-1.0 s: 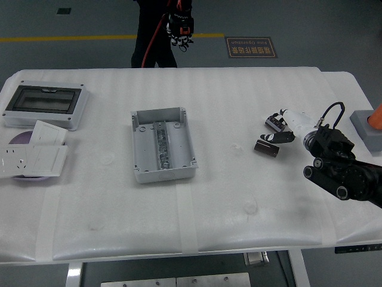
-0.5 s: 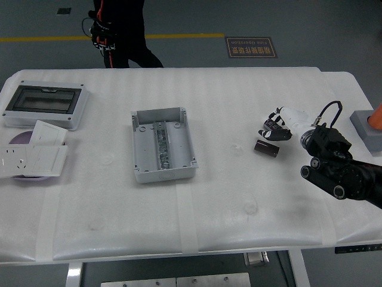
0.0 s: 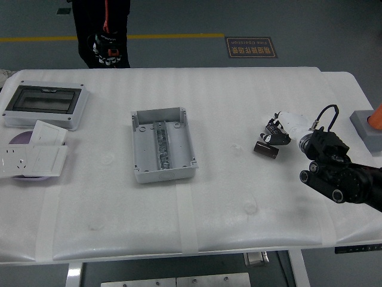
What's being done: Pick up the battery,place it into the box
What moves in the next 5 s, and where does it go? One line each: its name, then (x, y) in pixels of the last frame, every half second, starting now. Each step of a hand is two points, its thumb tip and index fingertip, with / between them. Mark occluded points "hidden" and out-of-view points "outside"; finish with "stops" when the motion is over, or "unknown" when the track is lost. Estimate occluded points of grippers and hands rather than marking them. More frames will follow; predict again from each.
dark cylindrical battery: (275, 130) (275, 130) (274, 131) (273, 129) (255, 101) (193, 113) (175, 129) (180, 157) (179, 149) stops
white robot hand: (260, 135)/(269, 122) (260, 136)/(269, 122) (265, 135)/(268, 122) (266, 132)/(267, 121) (247, 106)/(249, 93) (186, 119)/(182, 104) (167, 132)/(160, 118) (172, 144)/(172, 106) (237, 143)/(241, 104) (254, 156)/(258, 116) (257, 164)/(263, 129)
gloved human hand on the left: outside (44, 14)/(39, 18) (52, 19)/(46, 24) (62, 27)/(56, 32) (62, 22)/(56, 27) (63, 23)/(58, 28) (59, 22)/(53, 27) (61, 22)/(55, 27) (63, 17)/(57, 22) (64, 13)/(59, 17) (49, 28)/(44, 33)
gloved human hand on the right: (99, 62)/(106, 67) (130, 27)/(136, 35) (131, 13)/(136, 19) (139, 18)/(142, 23) (144, 19)/(147, 25) (140, 19)/(144, 25) (143, 17)/(146, 23) (140, 19)/(143, 25) (142, 20)/(147, 26) (121, 26)/(127, 33) (122, 21)/(127, 27)

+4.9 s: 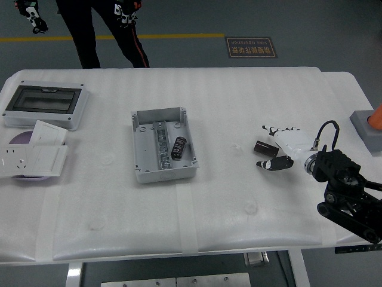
dark cylindrical battery: (266, 149) (266, 151) (264, 152) (263, 151) (256, 142) (224, 128) (178, 134) (176, 152) (177, 159) stops
white robot hand: (257, 164)/(263, 127) (256, 165)/(262, 139) (259, 161)/(264, 143) (259, 157)/(264, 144) (252, 148)/(258, 134) (220, 137)/(225, 120) (177, 145)/(177, 122) (171, 157)/(172, 126) (196, 123)/(203, 94) (252, 87)/(266, 65) (295, 74)/(311, 57)
gloved human hand on the left: (47, 27)/(42, 32) (54, 33)/(48, 38) (56, 26)/(51, 30) (61, 23)/(56, 27) (67, 25)/(62, 29) (69, 22)/(64, 27) (70, 20)/(65, 24) (70, 21)/(65, 26) (81, 24)/(75, 28) (107, 27)/(99, 33) (147, 62)/(140, 82)
gloved human hand on the right: (117, 22)/(122, 27) (144, 20)/(147, 25) (141, 23)/(145, 28) (141, 22)/(145, 28) (143, 20)/(146, 25) (137, 22)/(141, 28) (132, 24)/(136, 30) (140, 22)/(144, 27) (154, 25)/(157, 31) (172, 24)/(175, 29) (180, 25)/(181, 30)

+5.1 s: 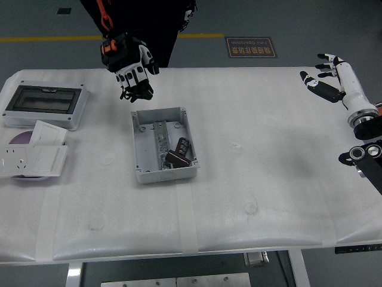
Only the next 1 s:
white robot hand: (301, 72)/(318, 55) (318, 64)/(336, 47) (324, 72)/(341, 57)
gloved human hand on the left: (156, 73)/(150, 97) (178, 148)/(169, 164) (184, 152)/(171, 167)
gloved human hand on the right: (180, 26)/(180, 32) (196, 17)/(198, 23) (236, 30)/(237, 36)

